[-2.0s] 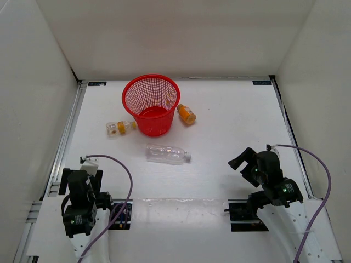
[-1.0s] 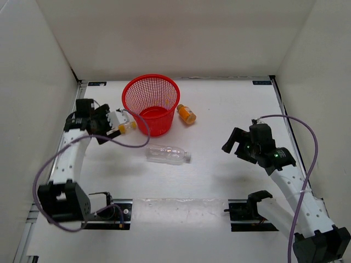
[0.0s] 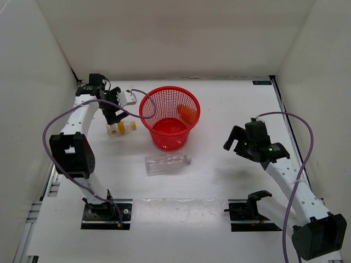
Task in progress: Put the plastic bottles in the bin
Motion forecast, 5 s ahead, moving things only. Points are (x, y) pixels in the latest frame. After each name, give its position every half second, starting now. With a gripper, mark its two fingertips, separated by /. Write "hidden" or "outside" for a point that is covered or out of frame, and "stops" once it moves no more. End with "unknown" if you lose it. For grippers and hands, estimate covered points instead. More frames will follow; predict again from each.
red mesh bin: (169, 117) (170, 118) (176, 120) (183, 123) (187, 127) stops
small clear bottle with yellow cap and label: (121, 128) (121, 128) (121, 128) (121, 128) (121, 129) (121, 128) (121, 127) (128, 112) (179, 110) (190, 131) (189, 140)
robot's left gripper: (115, 106)/(120, 122) (117, 111)/(120, 126) (117, 120)/(120, 133) (116, 119)/(120, 132) (117, 107)/(122, 121) (118, 121)/(124, 131) (117, 130)/(122, 136) (109, 96)/(117, 103) (184, 88)/(187, 102) (178, 100)/(184, 118) (155, 95)/(166, 110)

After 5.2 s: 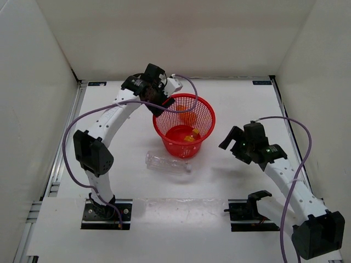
red mesh bin: (184, 125) (164, 129) (144, 118) (136, 112) (136, 112) stops
small clear bottle with yellow cap and label: (189, 140) (169, 144) (146, 131) (137, 124) stops
orange juice bottle: (186, 114) (186, 114) (186, 115) (184, 115) (183, 112) (183, 111) (183, 111) (184, 112) (189, 105) (183, 89) (152, 81)
large clear bottle with white cap: (167, 163) (149, 196) (143, 212) (150, 212) (159, 211) (159, 210) stops
robot's left gripper: (152, 103)/(161, 114) (144, 110)/(146, 112) (115, 101)/(121, 105) (103, 98)/(118, 106) (97, 97)/(114, 104) (97, 97)/(114, 105) (96, 103)/(113, 109) (95, 102)/(111, 108) (91, 101)/(108, 107) (80, 82)/(100, 88) (66, 92)/(88, 95)
robot's right gripper: (220, 145)/(236, 155) (211, 129)/(227, 136) (185, 100)/(200, 101) (178, 123)/(192, 121) (181, 117)/(196, 117) (179, 115)/(194, 119) (180, 96)/(189, 111) (183, 106)/(190, 120) (188, 108)/(193, 117) (191, 79)/(201, 86) (144, 77)/(157, 75)

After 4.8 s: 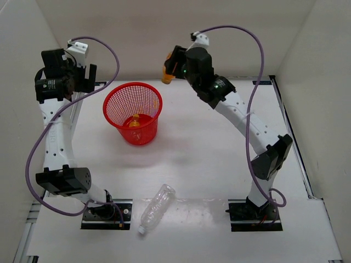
orange juice bottle: (169, 68) (143, 106) (143, 126) (142, 128) (142, 128) (142, 128) (142, 128) (142, 128) (142, 128) (143, 127) (145, 125)
large clear bottle with white cap: (157, 209) (157, 209) (156, 209) (155, 208) (155, 208) (156, 206) (166, 189) (190, 127) (161, 66) (137, 101) (132, 114)
robot's left gripper: (70, 80)/(92, 85) (63, 106)/(85, 108) (67, 116)/(89, 118) (72, 120)/(93, 123) (74, 125)/(95, 128) (73, 127)/(95, 131) (73, 128)/(95, 131) (74, 125)/(95, 128) (74, 122)/(95, 125) (72, 121)/(93, 125) (69, 124)/(90, 125)
robot's right gripper: (166, 63)/(179, 65) (129, 102)/(146, 94) (155, 119)/(175, 118) (165, 172)/(182, 185) (155, 189)/(172, 202) (157, 195)/(166, 202) (170, 173)/(179, 181) (201, 113)/(211, 122) (150, 51)/(166, 50) (121, 95)/(140, 86) (141, 88)/(163, 81)

